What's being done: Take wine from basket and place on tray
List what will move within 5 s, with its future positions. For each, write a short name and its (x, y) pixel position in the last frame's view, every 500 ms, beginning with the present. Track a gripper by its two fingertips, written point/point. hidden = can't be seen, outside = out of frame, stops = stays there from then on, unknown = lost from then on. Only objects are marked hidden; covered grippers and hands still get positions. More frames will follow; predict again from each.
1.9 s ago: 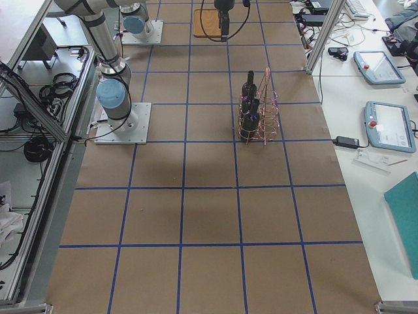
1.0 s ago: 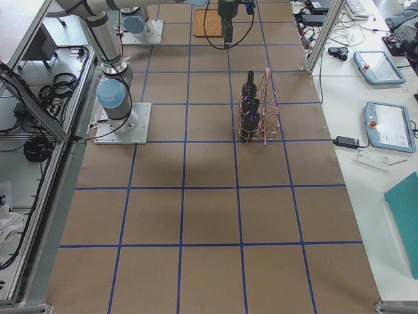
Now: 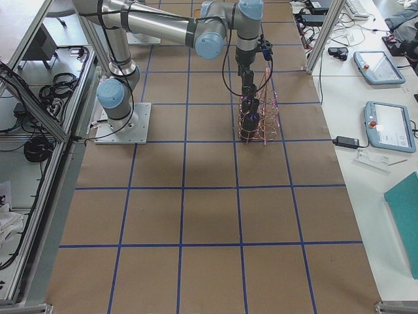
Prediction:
dark wine bottle: (249, 108) (249, 108) (249, 108) (249, 108) (249, 107) (250, 105) (245, 94) (231, 71) (217, 47) (212, 40) (211, 41)
robot's right gripper: (242, 78)/(245, 92) (246, 84)/(247, 97) (249, 86)/(249, 98) (250, 90)/(250, 99) (252, 89)/(252, 97) (252, 91)/(252, 96) (255, 75)/(256, 80) (239, 47)/(240, 52) (219, 22)/(218, 26) (212, 19)/(211, 23) (211, 24)/(210, 27)

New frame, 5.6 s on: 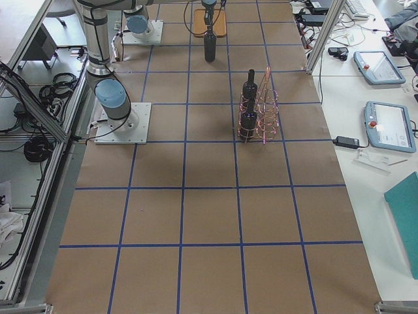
dark wine bottle: (210, 43) (210, 43) (210, 43) (210, 43) (210, 43) (210, 43) (210, 43) (210, 43) (210, 43) (210, 43) (213, 31)
robot's left gripper: outside outside outside outside/(212, 2) (213, 6)/(210, 15) (212, 17)/(209, 25) (212, 22)/(209, 29) stops
robot's right gripper: (211, 27)/(209, 30) (213, 19)/(210, 27) (229, 19)/(228, 30) (231, 35)/(234, 47) stops

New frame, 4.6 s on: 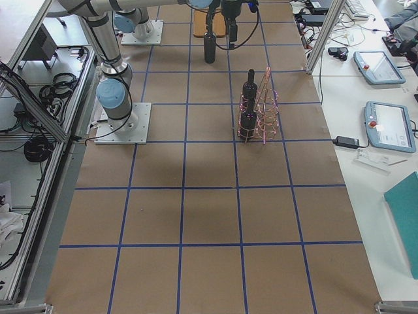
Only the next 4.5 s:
dark wine bottle: (210, 43) (214, 29) (218, 16) (218, 5) (214, 6) (212, 8) stops
robot's left gripper: (210, 27)/(208, 30) (211, 22)/(210, 25) (217, 1)/(216, 4) outside outside outside outside outside outside outside

